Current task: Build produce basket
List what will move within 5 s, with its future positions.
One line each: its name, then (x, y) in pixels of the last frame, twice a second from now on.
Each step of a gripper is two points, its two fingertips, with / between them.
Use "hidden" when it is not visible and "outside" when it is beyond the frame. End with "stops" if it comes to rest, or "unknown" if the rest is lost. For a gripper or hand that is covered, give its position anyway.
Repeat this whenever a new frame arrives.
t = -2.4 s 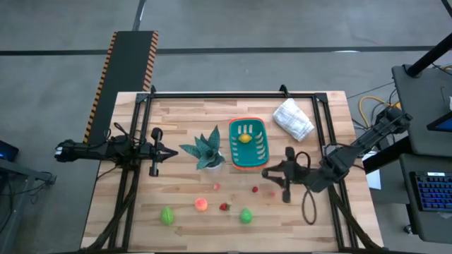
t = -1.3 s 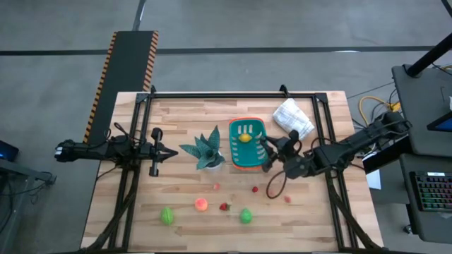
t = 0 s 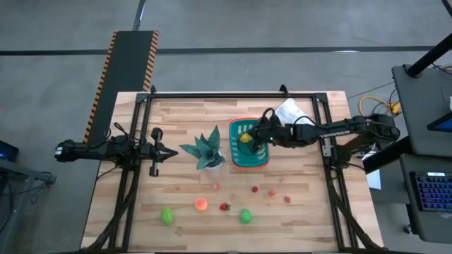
robot's right gripper: (249, 132)/(251, 130) (251, 130)/(253, 127) (251, 134)/(253, 131) (252, 133)/(254, 130) (252, 134)/(253, 131) (251, 134)/(253, 131) (251, 135)/(253, 130) (251, 135)/(253, 131) (258, 137)/(261, 132) (272, 156)/(273, 150) (292, 191)/(291, 184)

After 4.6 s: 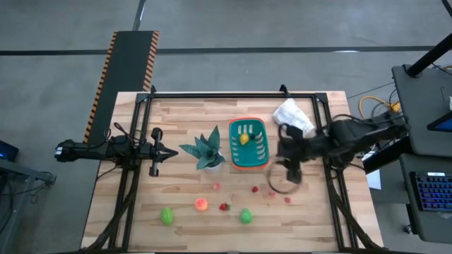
pink berry: (287, 200) (287, 200) hidden hidden hidden hidden hidden hidden hidden hidden (278, 171)
robot's right gripper: (276, 163)/(277, 156) (294, 196)/(292, 189) (289, 210)/(289, 200) (288, 205)/(293, 195) (290, 199)/(297, 192) (288, 202)/(295, 195) (285, 202)/(292, 195) (285, 201)/(292, 194) (286, 200)/(291, 195) (288, 199)/(289, 197) (278, 186)/(279, 184)

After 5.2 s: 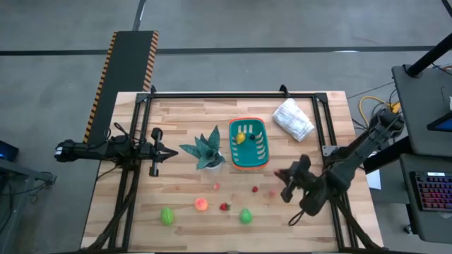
pink berry: (278, 171) (281, 164) (283, 198) (286, 210) (269, 187) (256, 167) (254, 156) (252, 143) (252, 134) (253, 129) (251, 128)
robot's right gripper: (275, 172)/(276, 170) (280, 165)/(280, 164) (281, 199)/(280, 197) (283, 212)/(283, 210) (267, 189)/(267, 187) (254, 168)/(255, 166) (253, 156)/(253, 155) (252, 145)/(252, 143) (251, 133)/(251, 132) (254, 132)/(255, 131) (250, 130)/(251, 129)

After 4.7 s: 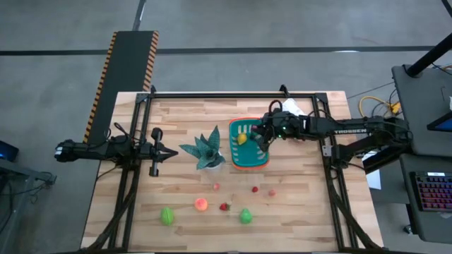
robot's right gripper: (253, 130)/(254, 128) (252, 129)/(253, 128) (253, 131)/(254, 130) (252, 131)/(253, 130) (253, 130)/(254, 128) (252, 132)/(256, 127) (247, 124)/(253, 115) (266, 149)/(268, 137) (279, 178)/(278, 166) (277, 190)/(277, 179) (276, 196)/(276, 185)

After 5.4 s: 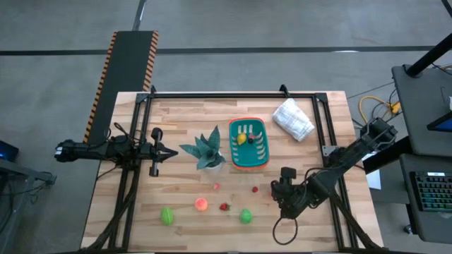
pink berry: (272, 193) (272, 193) (272, 193) (272, 193) (272, 193) (271, 194) (272, 192) (279, 186) (284, 182) (281, 168) (283, 147)
robot's right gripper: (275, 198)/(275, 188) (273, 199)/(274, 189) (272, 199)/(272, 189) (271, 199)/(272, 189) (271, 196)/(271, 191) (271, 195)/(271, 193) (265, 197)/(264, 194) (273, 188)/(273, 185) (281, 185)/(281, 181) (278, 173)/(277, 170) (284, 135)/(286, 132)

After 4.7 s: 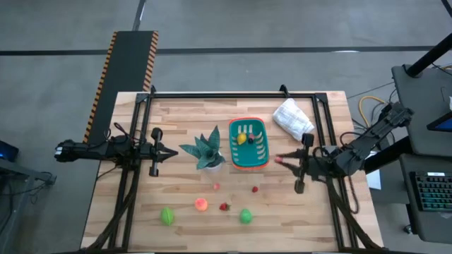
pink berry: (278, 159) (286, 139) (285, 136) (276, 147) (268, 140) (259, 133) (250, 127) hidden hidden hidden hidden
robot's right gripper: (275, 160)/(275, 157) (289, 129)/(292, 127) (282, 133)/(284, 130) (273, 152)/(274, 149) (267, 142)/(268, 140) (260, 132)/(261, 130) (248, 127)/(248, 126) (246, 131)/(247, 130) (252, 131)/(252, 130) stops

